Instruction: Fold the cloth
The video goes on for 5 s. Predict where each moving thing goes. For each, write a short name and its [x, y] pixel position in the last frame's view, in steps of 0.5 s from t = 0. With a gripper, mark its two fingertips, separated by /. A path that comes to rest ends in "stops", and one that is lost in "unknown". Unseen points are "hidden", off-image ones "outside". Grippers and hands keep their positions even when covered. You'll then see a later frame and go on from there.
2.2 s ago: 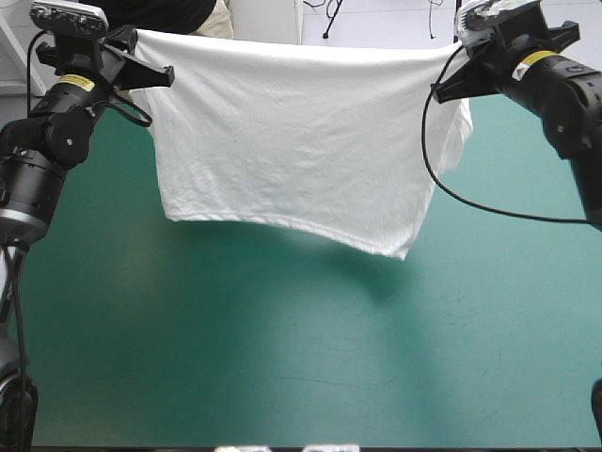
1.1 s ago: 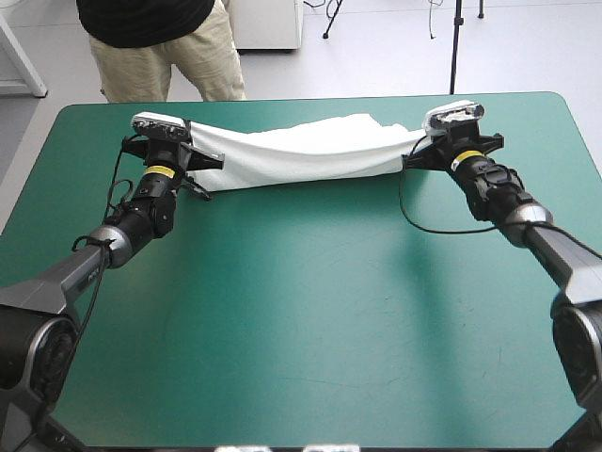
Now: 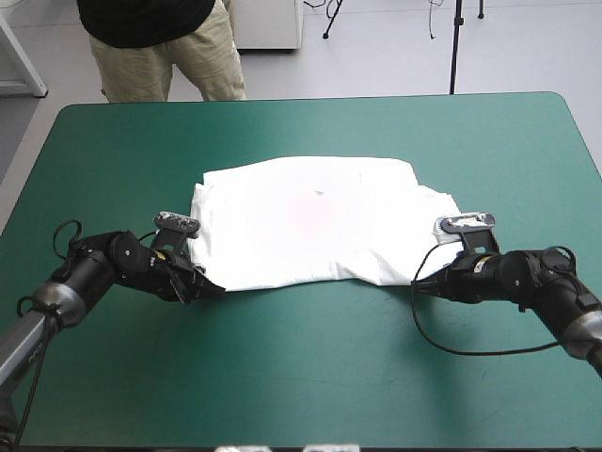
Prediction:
white T-shirt: [322, 224] [323, 248] [324, 249] [325, 250] [325, 250] [325, 250] [323, 250] [320, 250] stops
left gripper: [207, 289]/[211, 287] [196, 317]/[200, 315] [190, 298]/[201, 286] [185, 277]/[203, 255] [182, 268]/[205, 242] [182, 268]/[205, 242] [181, 268]/[202, 241] [179, 262]/[195, 234] [169, 255]/[179, 226] [165, 248]/[168, 225] [191, 249]/[194, 232]
right gripper: [434, 287]/[435, 283] [438, 317]/[440, 313] [452, 287]/[454, 273] [466, 256]/[468, 232] [461, 240]/[462, 216] [446, 233]/[444, 219] [439, 217]/[440, 213] [401, 239]/[401, 236] [379, 245]/[376, 236] [387, 226]/[382, 204] [388, 226]/[384, 203]

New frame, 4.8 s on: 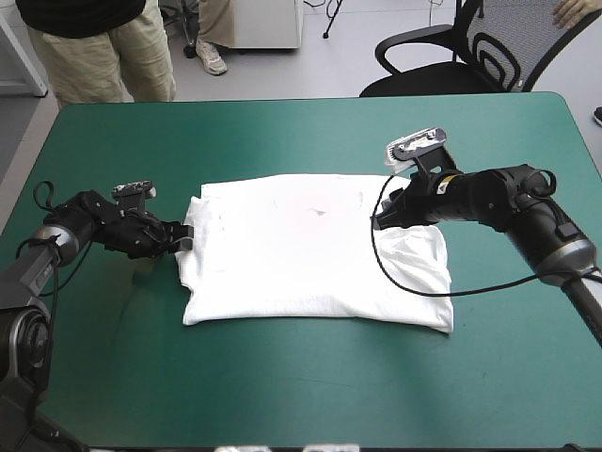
white T-shirt: [318, 250] [318, 250] [318, 250] [318, 250] [320, 250] [320, 250] [320, 250] [320, 250] [320, 250] [322, 256] [325, 263]
left gripper: [189, 250]/[190, 232] [195, 247]/[200, 233] [194, 237]/[196, 232] [206, 233]/[208, 229] [245, 255]/[249, 252] [231, 253]/[244, 240] [216, 269]/[233, 254] [207, 294]/[225, 281] [197, 319]/[217, 308] [194, 323]/[210, 315] [193, 320]/[202, 315]
right gripper: [388, 226]/[384, 203] [388, 226]/[384, 203] [388, 226]/[384, 203] [388, 227]/[384, 204] [388, 229]/[384, 207] [409, 240]/[405, 216] [422, 264]/[418, 239] [430, 290]/[426, 267] [439, 317]/[434, 295] [444, 333]/[440, 316] [447, 345]/[446, 335]

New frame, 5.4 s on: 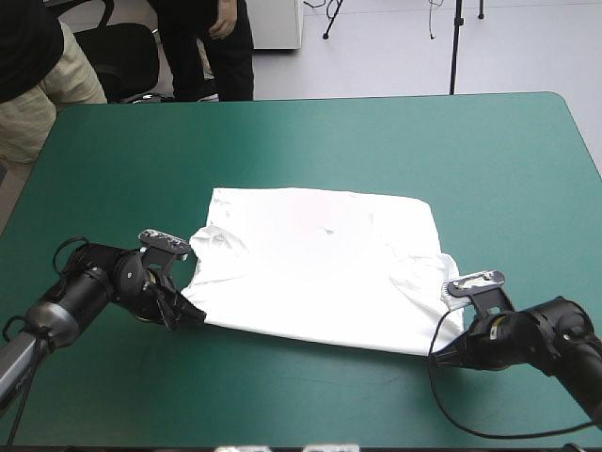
white T-shirt: [327, 269] [324, 259] [322, 240] [321, 230] [320, 224] [319, 221] [319, 221] [319, 221] [318, 221] [316, 220] [305, 211]
left gripper: [192, 317]/[196, 315] [192, 287]/[196, 285] [206, 229]/[210, 227] [219, 199]/[226, 195] [225, 197]/[241, 188] [249, 203]/[267, 193] [300, 221]/[309, 215] [319, 228]/[324, 223] stops
right gripper: [450, 355]/[451, 351] [446, 311]/[447, 307] [435, 241]/[436, 237] [442, 205]/[442, 197] [465, 192]/[464, 172] [477, 189]/[476, 163] [474, 202]/[474, 181] [440, 223]/[440, 201] [420, 232]/[420, 218] [417, 216]/[417, 208] [380, 186]/[380, 179]

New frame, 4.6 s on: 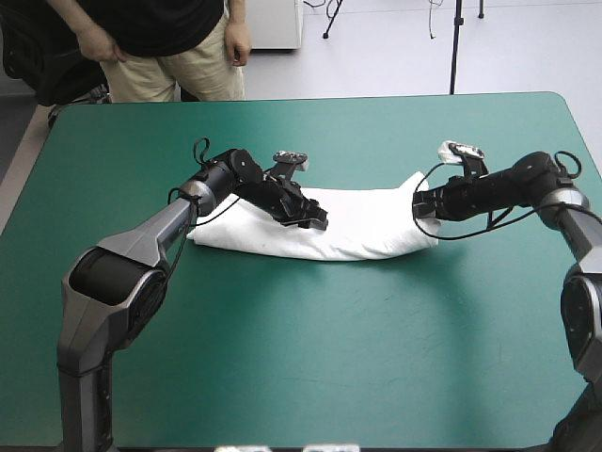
white T-shirt: [316, 219] [303, 209] [296, 208] [277, 209] [257, 211] [254, 214] [251, 216] [249, 218] [249, 218] [277, 219] [427, 208]
left gripper: [319, 228]/[324, 223] [320, 228]/[325, 223] [282, 192]/[286, 187] [218, 174]/[223, 161] [154, 157]/[158, 135] stops
right gripper: [417, 213]/[417, 206] [374, 181]/[374, 175] [363, 178]/[363, 172] [300, 185]/[299, 179] [235, 192]/[233, 187] [235, 184]/[231, 173] [237, 177]/[229, 159] [290, 196]/[283, 173] [301, 219]/[296, 199] [325, 220]/[322, 213] [472, 203]/[470, 196]

